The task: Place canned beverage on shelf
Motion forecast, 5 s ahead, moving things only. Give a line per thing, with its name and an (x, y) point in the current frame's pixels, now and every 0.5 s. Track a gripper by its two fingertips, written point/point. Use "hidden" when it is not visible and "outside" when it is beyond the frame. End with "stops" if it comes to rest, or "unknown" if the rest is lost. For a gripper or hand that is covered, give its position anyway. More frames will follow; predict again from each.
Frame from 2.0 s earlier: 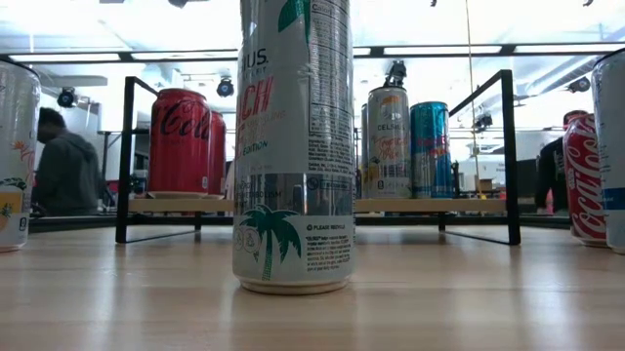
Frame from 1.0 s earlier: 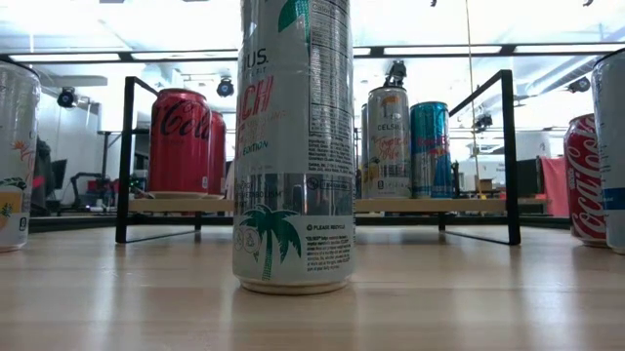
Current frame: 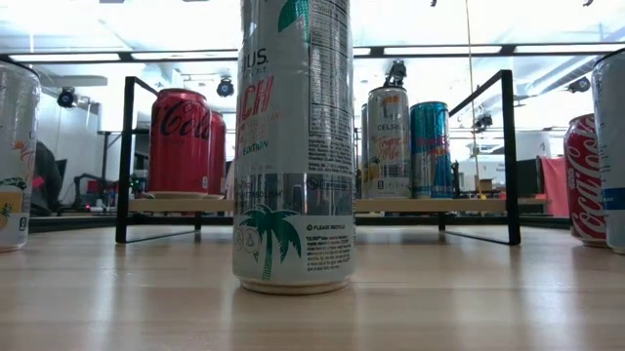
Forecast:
white can with blue band: (615, 151) (615, 151) (615, 151) (615, 151) (615, 151) (615, 151) (607, 139) (542, 68) hidden hidden hidden
robot's left gripper: outside outside outside outside outside outside outside outside outside outside (346, 8)/(371, 10)
robot's right gripper: outside outside outside outside outside outside outside/(620, 65) outside/(548, 8) outside outside outside

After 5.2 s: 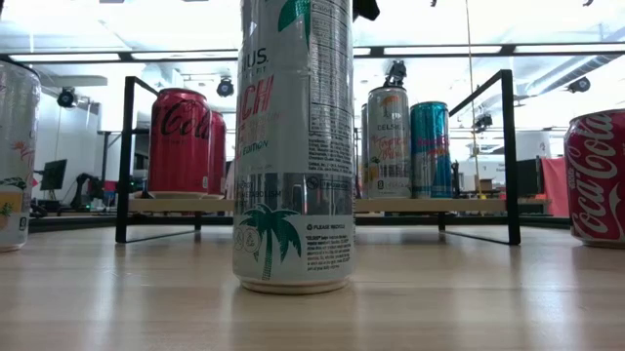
robot's left gripper: (346, 9)/(366, 12) (339, 13)/(357, 19) outside outside outside outside outside outside outside outside outside
robot's right gripper: outside outside outside outside outside outside outside outside outside outside outside/(334, 17)

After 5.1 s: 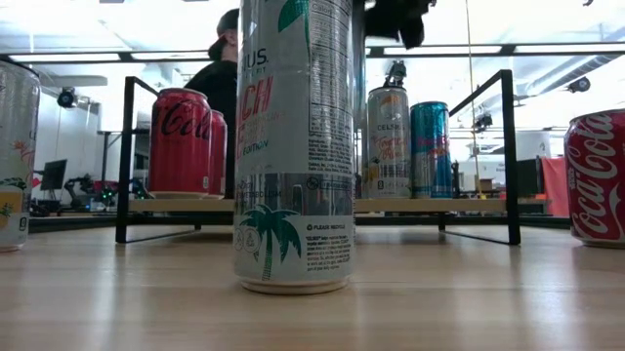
white can with blue band: (342, 74) (339, 95) (343, 103) (348, 107) (352, 112) (354, 116) (355, 120) (357, 124) (358, 128) (362, 131) (358, 128)
robot's right gripper: (322, 9)/(335, 31) (313, 38)/(330, 58) (318, 44)/(336, 62) (324, 57)/(344, 73) (327, 64)/(347, 78) (327, 68)/(347, 81) (328, 70)/(348, 84) (332, 79)/(352, 92) (332, 80)/(353, 92) (334, 83)/(355, 95) (335, 84)/(355, 96)

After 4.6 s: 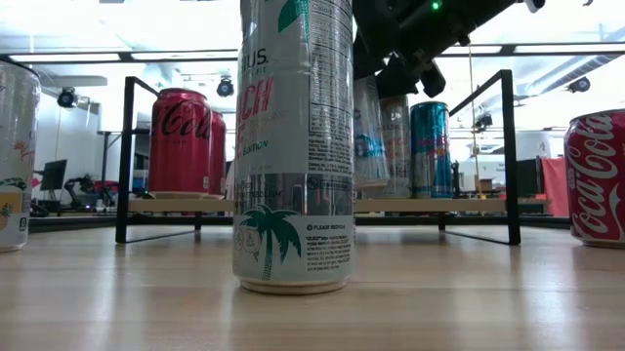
robot's left gripper: outside outside outside outside outside (242, 1)/(246, 3) stops
robot's right gripper: (335, 85)/(356, 96) (331, 78)/(352, 92) (310, 94)/(333, 106) (302, 96)/(330, 107) (312, 63)/(340, 80) (319, 32)/(335, 46) (328, 59)/(328, 59) (340, 74)/(341, 75) (339, 71)/(339, 71) (344, 79)/(344, 79) (332, 66)/(332, 67)

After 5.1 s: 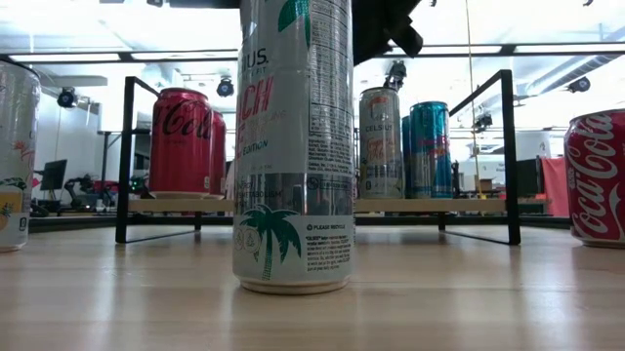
robot's right gripper: (332, 74)/(332, 74) (338, 79)/(339, 79) (323, 79)/(324, 79) (328, 88)/(328, 88) (330, 87)/(330, 87) (345, 68)/(345, 68) (363, 81)/(363, 81) (379, 90)/(379, 90) (379, 84)/(380, 84) (374, 93)/(374, 93) (372, 89)/(372, 89)

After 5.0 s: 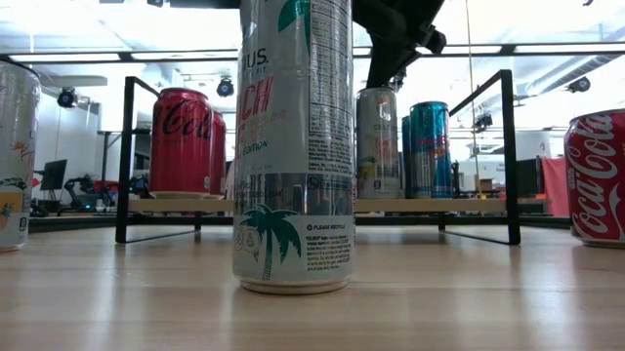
robot's right gripper: (372, 89)/(372, 89) (373, 90)/(373, 90) (377, 88)/(377, 88) (350, 64)/(350, 64) (327, 84)/(328, 84) (329, 101)/(329, 101) (332, 106)/(332, 106) (333, 107)/(333, 107) (323, 87)/(324, 87) (316, 75)/(316, 75) (318, 88)/(318, 89)

